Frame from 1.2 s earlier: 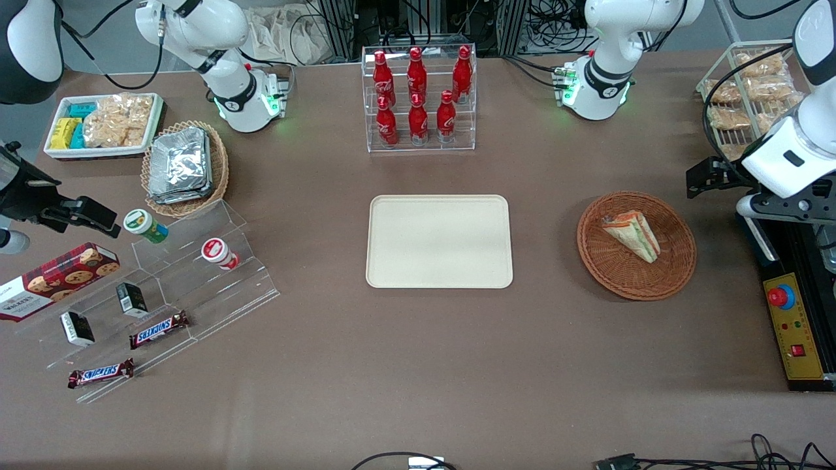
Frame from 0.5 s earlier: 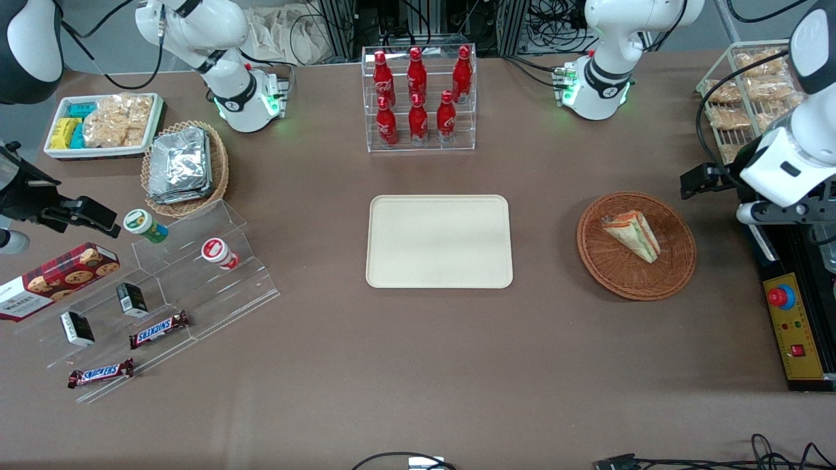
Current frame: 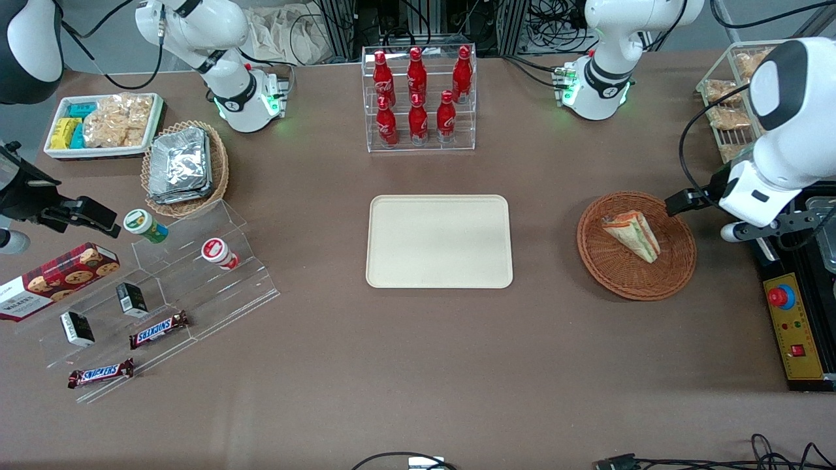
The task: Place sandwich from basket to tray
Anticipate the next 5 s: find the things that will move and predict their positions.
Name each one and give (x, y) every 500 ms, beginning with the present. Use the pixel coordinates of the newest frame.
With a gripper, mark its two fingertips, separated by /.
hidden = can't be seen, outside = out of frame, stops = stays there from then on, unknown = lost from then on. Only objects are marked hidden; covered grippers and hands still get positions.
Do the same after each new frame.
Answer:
wrapped triangular sandwich: (634, 235) (634, 235) (634, 235) (634, 235) (634, 235) (634, 235) (636, 236) (607, 238) (578, 240) (550, 241) (527, 238)
gripper: (671, 211)/(715, 203) (650, 218)/(686, 203) (638, 224)/(668, 206) (632, 228)/(659, 209) (627, 235)/(651, 216) (625, 234)/(640, 222) (633, 232)/(638, 229) (639, 228)/(646, 226) (590, 221)/(597, 221) (544, 222)/(551, 222) (503, 225)/(509, 225)

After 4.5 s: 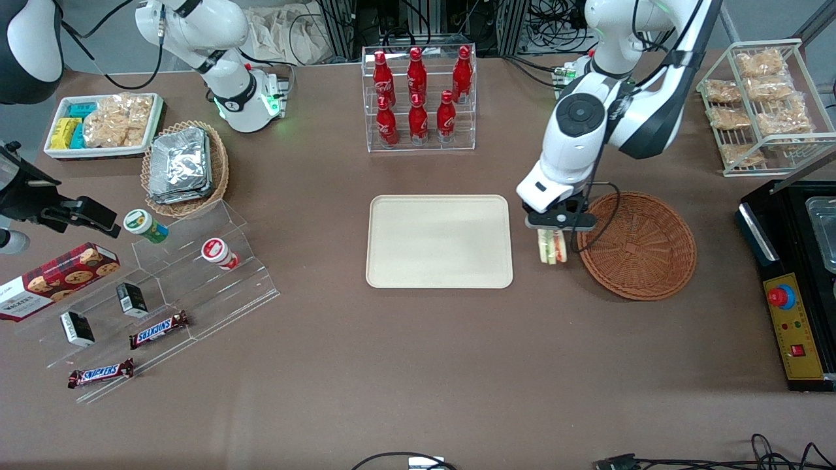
wrapped triangular sandwich: (551, 242) (528, 238) (506, 235) (483, 231) hidden hidden hidden (483, 230) stops
gripper: (547, 222)/(554, 222) (505, 225)/(512, 226) (484, 220)/(490, 221) (482, 221)/(488, 222) (480, 222)/(489, 224) (467, 224)/(499, 227) (474, 246)/(511, 243) (515, 263)/(555, 253) (549, 269)/(590, 256) (607, 247)/(653, 236) (661, 215)/(712, 211)

